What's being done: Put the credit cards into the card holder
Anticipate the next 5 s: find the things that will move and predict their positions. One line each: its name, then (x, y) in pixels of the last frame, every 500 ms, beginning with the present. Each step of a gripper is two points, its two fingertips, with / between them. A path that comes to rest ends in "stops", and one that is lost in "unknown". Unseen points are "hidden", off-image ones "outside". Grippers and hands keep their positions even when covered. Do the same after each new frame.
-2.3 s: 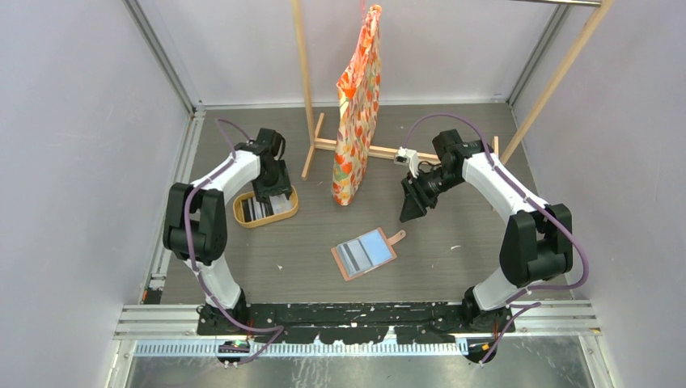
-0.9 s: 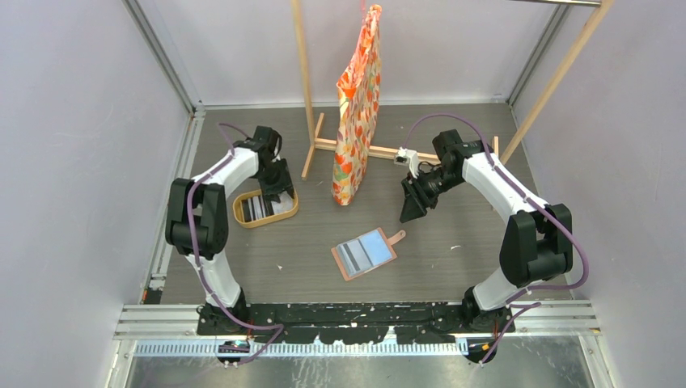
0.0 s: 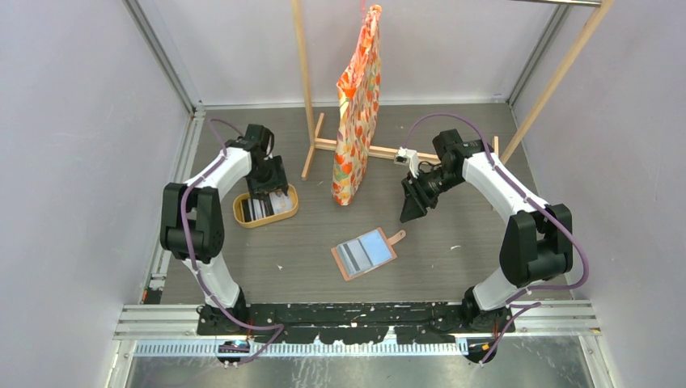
robot's left gripper: (267, 199)/(286, 194) (268, 204)/(286, 197) (273, 204)/(288, 198) (276, 203)/(287, 197) (282, 200)/(290, 194) (286, 194)/(292, 190) (292, 191)/(296, 187) (297, 188)/(300, 184) (296, 187)/(300, 183) (297, 186)/(301, 182) (269, 178)/(280, 173)
robot's right gripper: (401, 220)/(405, 214) (401, 220)/(405, 214) (401, 220)/(405, 214) (401, 220)/(405, 214) (401, 220)/(405, 214) (401, 220)/(405, 214) (401, 220)/(405, 214) (399, 222)/(402, 216) (390, 241)/(388, 233) (328, 222)/(327, 211) (282, 190)/(288, 186)

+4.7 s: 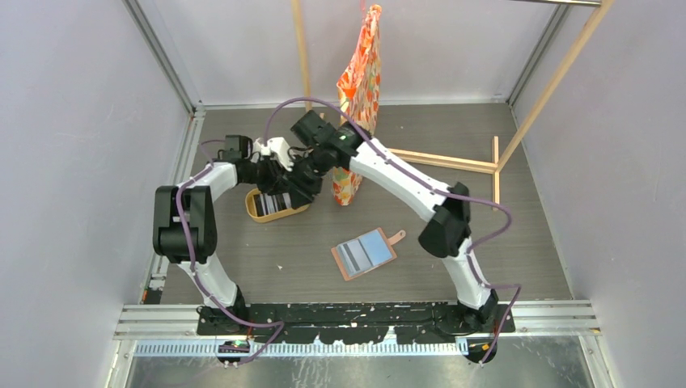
robot's left gripper: (292, 189)/(296, 185) (261, 175)/(271, 171) (271, 194)/(283, 186) (273, 202)/(286, 192) (272, 203)/(286, 192) (269, 204)/(285, 194) (274, 205)/(291, 197) (280, 205)/(297, 196) (283, 204)/(297, 193) (272, 202)/(286, 193) (275, 205)/(290, 197)
robot's right gripper: (294, 206)/(296, 199) (285, 177)/(292, 174) (290, 187)/(298, 185) (288, 190)/(297, 187) (289, 193)/(297, 189) (301, 191)/(310, 185) (300, 195)/(310, 190) (298, 199)/(306, 196) stops

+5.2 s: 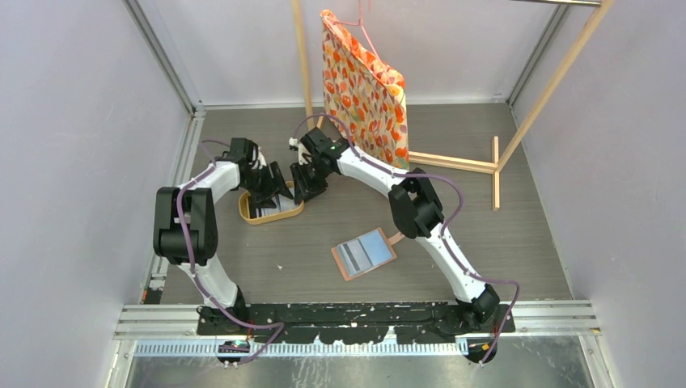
robot's left gripper: (277, 206)/(293, 197) (282, 206)/(292, 198) (281, 204)/(288, 197) (281, 202)/(288, 195) (282, 201)/(288, 195) (285, 200)/(290, 194) (290, 194)/(294, 188) (291, 191)/(294, 185) (290, 194)/(293, 189) stops
robot's right gripper: (295, 204)/(303, 202) (296, 205)/(303, 203) (295, 201)/(305, 198) (298, 185)/(299, 185) (292, 192)/(292, 192) (300, 194)/(300, 194) (299, 194)/(299, 193) (297, 193)/(303, 190) (295, 192)/(302, 190) stops

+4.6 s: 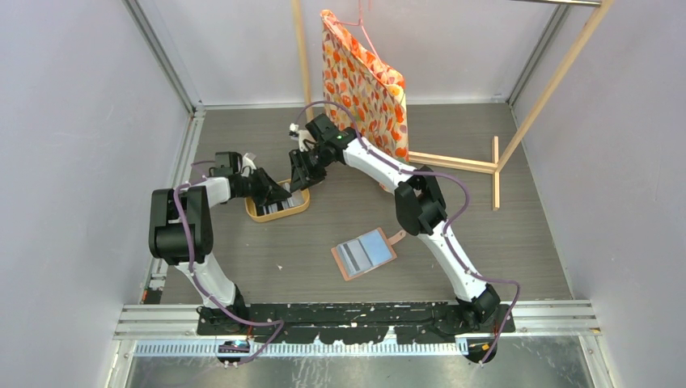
black credit card: (279, 200) (279, 200) (279, 200) (279, 200) (278, 200) (278, 199) (278, 198) (273, 194) (269, 190) (300, 202) (340, 232)
robot's left gripper: (289, 197)/(291, 195) (289, 197)/(291, 195) (288, 196)/(290, 193) (288, 198)/(290, 195) (287, 198)/(289, 195) (287, 196)/(287, 195) (280, 199)/(280, 198) (276, 201)/(276, 200) (263, 193)/(263, 193) (292, 192)/(292, 192) (338, 240)/(338, 240)
robot's right gripper: (291, 192)/(300, 190) (291, 193)/(300, 191) (291, 194)/(299, 192) (290, 194)/(299, 192) (291, 195)/(300, 193) (291, 196)/(300, 193) (291, 196)/(300, 194) (291, 198)/(300, 195) (293, 194)/(300, 188) (340, 217)/(338, 202) (374, 227)/(368, 206)

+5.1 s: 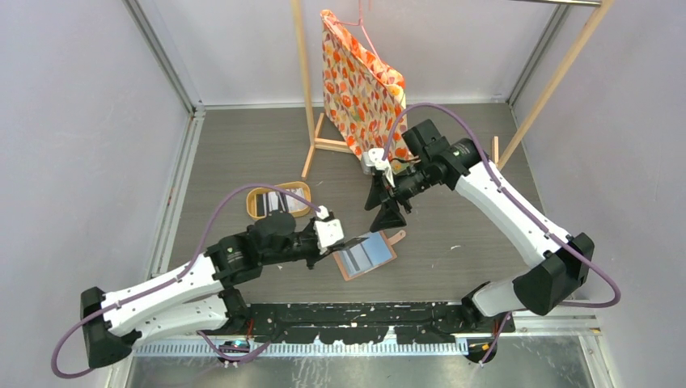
black credit card: (352, 242) (354, 239) (356, 240) (360, 245) (363, 254) (364, 252) (358, 257) (351, 225) (351, 212) (352, 210) (369, 232)
robot's left gripper: (344, 243)/(344, 244) (348, 235)/(348, 236) (342, 231)/(353, 248) (342, 237)/(353, 258) (352, 241)/(360, 253) (361, 245)/(361, 245) (352, 249)/(353, 250) (341, 220)/(341, 221) (342, 209)/(342, 209) (338, 203)/(338, 203) (320, 218)/(333, 225)
robot's right gripper: (371, 228)/(365, 209) (366, 239)/(359, 223) (362, 233)/(362, 233) (363, 237)/(363, 237) (366, 244)/(366, 244) (367, 243)/(367, 243) (369, 232)/(365, 218) (365, 215)/(367, 206) (356, 211)/(356, 206) (355, 207)/(355, 207) (379, 231)/(379, 231)

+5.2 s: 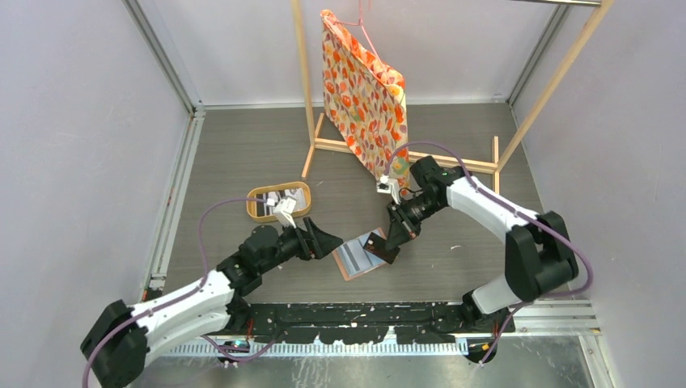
robot's left gripper: (327, 239)/(341, 239) (352, 238)/(353, 237) (355, 243)/(356, 243) (347, 251)/(347, 251) (340, 253)/(341, 252) (340, 251)/(341, 251) (348, 251)/(348, 251) stops

